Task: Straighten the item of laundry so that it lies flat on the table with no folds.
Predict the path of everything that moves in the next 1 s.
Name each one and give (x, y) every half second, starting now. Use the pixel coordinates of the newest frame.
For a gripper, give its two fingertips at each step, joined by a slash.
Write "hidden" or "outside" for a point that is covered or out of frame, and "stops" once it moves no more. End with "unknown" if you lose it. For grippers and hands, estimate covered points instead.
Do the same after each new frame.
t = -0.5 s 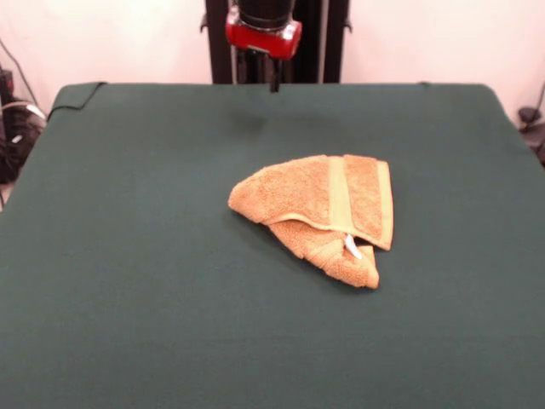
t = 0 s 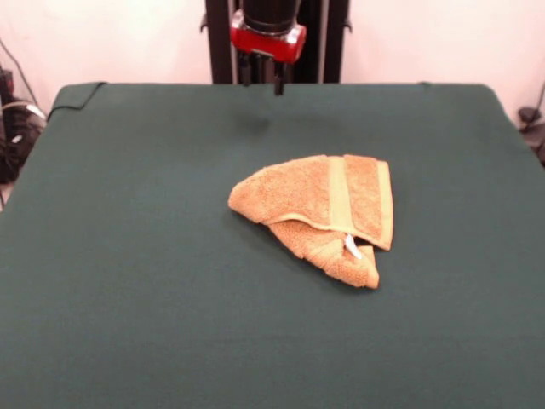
gripper: (277, 95)/(254, 88) (290, 83)/(266, 76) (300, 75)/(274, 68)

